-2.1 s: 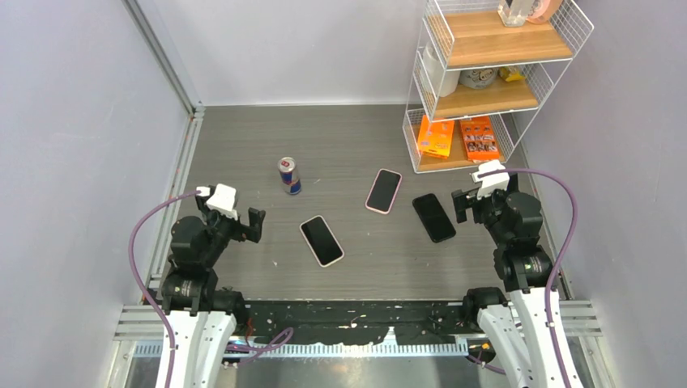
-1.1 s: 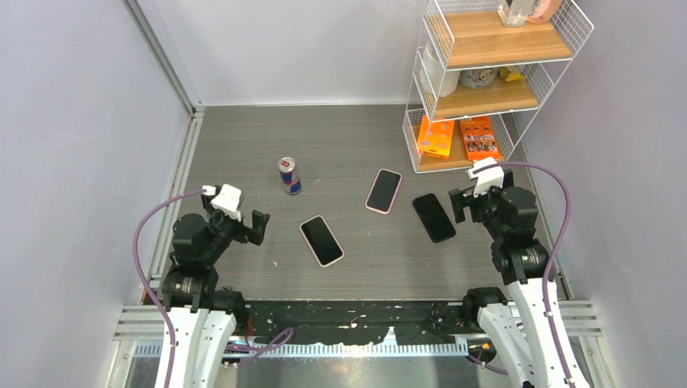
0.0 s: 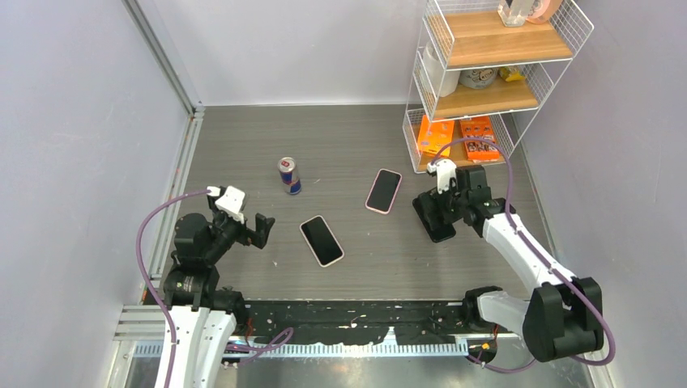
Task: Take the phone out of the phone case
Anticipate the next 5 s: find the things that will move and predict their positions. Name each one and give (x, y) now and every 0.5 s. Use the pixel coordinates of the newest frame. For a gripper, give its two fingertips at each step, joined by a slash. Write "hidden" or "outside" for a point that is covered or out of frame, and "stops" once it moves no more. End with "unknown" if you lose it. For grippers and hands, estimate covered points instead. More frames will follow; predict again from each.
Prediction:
black cased phone: (434, 218) (434, 218) (434, 218) (434, 218) (434, 218) (434, 220) (430, 216) (407, 201) (375, 182) (366, 180) (363, 180)
robot's left gripper: (244, 203)/(273, 217) (245, 203)/(275, 218) (246, 203)/(275, 219) (246, 203)/(275, 219) (246, 203)/(276, 219) (247, 204)/(276, 220) (247, 201)/(276, 216) (261, 171)/(288, 189) (315, 156)/(335, 173) (349, 167)/(361, 172) (361, 171)/(362, 171)
robot's right gripper: (427, 218)/(453, 204) (424, 219)/(448, 205) (422, 220)/(444, 206) (423, 226)/(444, 211) (422, 227)/(443, 212) (424, 225)/(441, 212) (423, 224)/(441, 210) (398, 208)/(414, 187) (374, 197)/(386, 170) (366, 196)/(377, 168) (365, 192)/(377, 164)

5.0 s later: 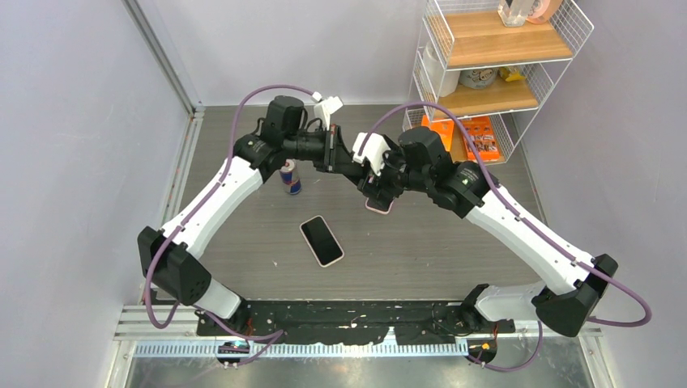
black cased phone: (364, 179) (357, 186) (349, 195) (348, 205) (347, 203) (350, 206) (352, 206) (355, 210) (363, 211) (371, 210) (364, 203)
robot's left gripper: (361, 171)/(362, 171) (352, 179)/(354, 180) (331, 189)/(332, 192) (335, 199)/(335, 202) (336, 195)/(337, 199) (336, 177)/(340, 203) (346, 175)/(349, 185) (351, 185)/(352, 186) (357, 186)/(357, 187) (363, 187)/(364, 186) (362, 191)/(362, 191)
robot's right gripper: (365, 192)/(377, 164) (367, 195)/(382, 162) (374, 206)/(385, 167) (364, 215)/(365, 186) (360, 216)/(359, 212) (362, 220)/(362, 216) (365, 217)/(365, 213) (369, 221)/(369, 217) (378, 223)/(379, 218) (387, 221)/(388, 217) (376, 210)/(377, 205)

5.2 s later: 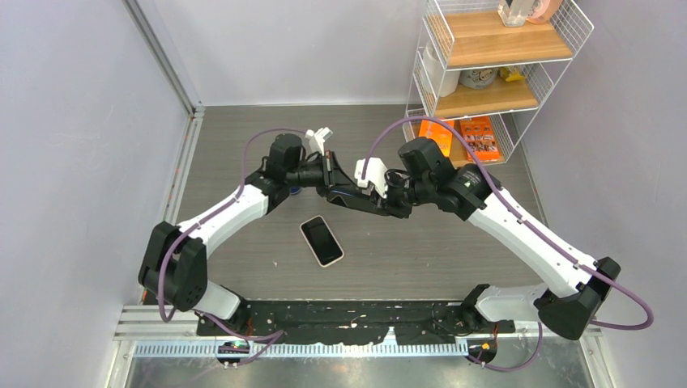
black cased phone: (360, 200) (364, 209) (366, 217) (367, 217) (367, 217) (366, 218) (365, 223) (366, 226) (365, 226) (363, 228) (366, 221)
robot's left gripper: (361, 190)/(361, 190) (329, 175)/(342, 192) (325, 198)/(327, 231) (338, 214)/(336, 238) (343, 218)/(342, 232) (344, 223)/(343, 228) (343, 231)/(341, 236) (343, 230)/(341, 236) (335, 229)/(333, 236) (337, 221)/(337, 221) (318, 201)/(314, 233)
robot's right gripper: (376, 210)/(377, 205) (383, 219)/(383, 214) (386, 225)/(386, 220) (386, 227)/(386, 221) (384, 227)/(383, 222) (383, 226)/(383, 221) (383, 231)/(383, 226) (384, 234)/(384, 229) (380, 235)/(379, 231) (377, 240)/(376, 236) (384, 231)/(383, 227)

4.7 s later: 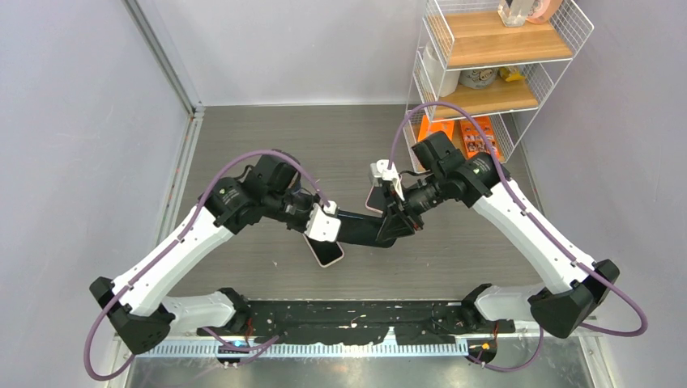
robot's left gripper: (332, 220)/(332, 221) (321, 207)/(316, 242) (339, 224)/(336, 244) (343, 230)/(342, 238) (344, 233)/(343, 237) (340, 234)/(338, 240) (339, 237)/(336, 243) (338, 236)/(335, 242) (339, 228)/(336, 233) (338, 223)/(337, 226) (328, 200)/(321, 240)

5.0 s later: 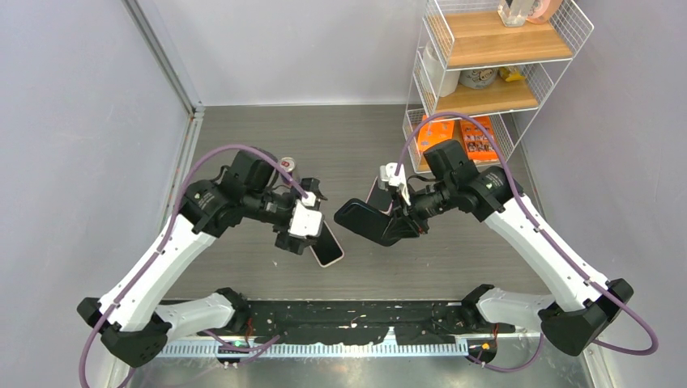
black cased phone: (367, 222) (366, 219) (365, 218) (356, 201) (352, 192) (352, 192) (354, 208) (358, 215) (359, 213) (353, 207) (357, 205)
robot's left gripper: (327, 202)/(317, 242) (355, 194)/(357, 223) (367, 211)/(367, 216) (357, 207)/(357, 211) (340, 178)/(341, 182) (345, 181)/(346, 184) (336, 177)/(340, 212) (350, 210)/(348, 235) (351, 222)/(351, 226) (343, 217)/(344, 222) (349, 214)/(349, 218)
robot's right gripper: (384, 237)/(383, 232) (383, 234)/(383, 229) (381, 233)/(381, 228) (379, 233)/(379, 209) (376, 211)/(379, 185) (370, 198)/(370, 196) (374, 209)/(374, 205) (375, 219)/(375, 215) (376, 218)/(376, 212) (382, 204)/(385, 179) (368, 197)/(367, 183)

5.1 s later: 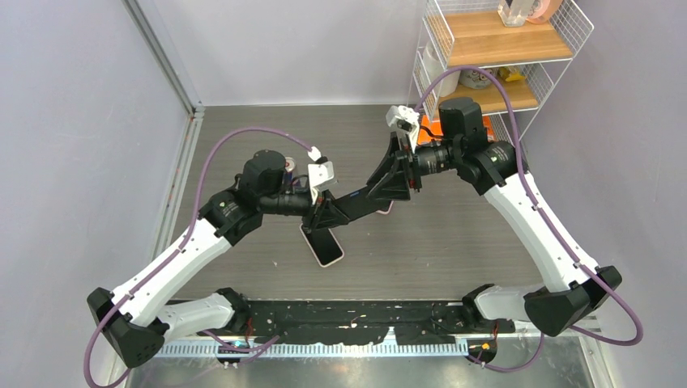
black cased phone: (357, 205) (359, 207) (359, 208) (357, 211) (352, 215) (348, 215) (346, 216) (346, 219) (346, 218) (340, 197) (343, 191)
robot's left gripper: (349, 215)/(350, 219) (349, 218)/(350, 222) (349, 220)/(349, 224) (346, 220)/(346, 225) (342, 219)/(343, 224) (338, 220)/(339, 225) (335, 220)/(335, 225) (335, 220)/(335, 225) (335, 223)/(335, 228) (333, 205)/(333, 209) (340, 205)/(340, 210)
robot's right gripper: (368, 197)/(367, 184) (368, 196)/(366, 188) (366, 194)/(366, 191) (366, 198)/(365, 195) (365, 203)/(364, 199) (363, 205)/(362, 202) (362, 206)/(361, 204) (362, 206)/(361, 204) (371, 197)/(371, 182) (388, 205)/(388, 170) (379, 203)/(376, 175)

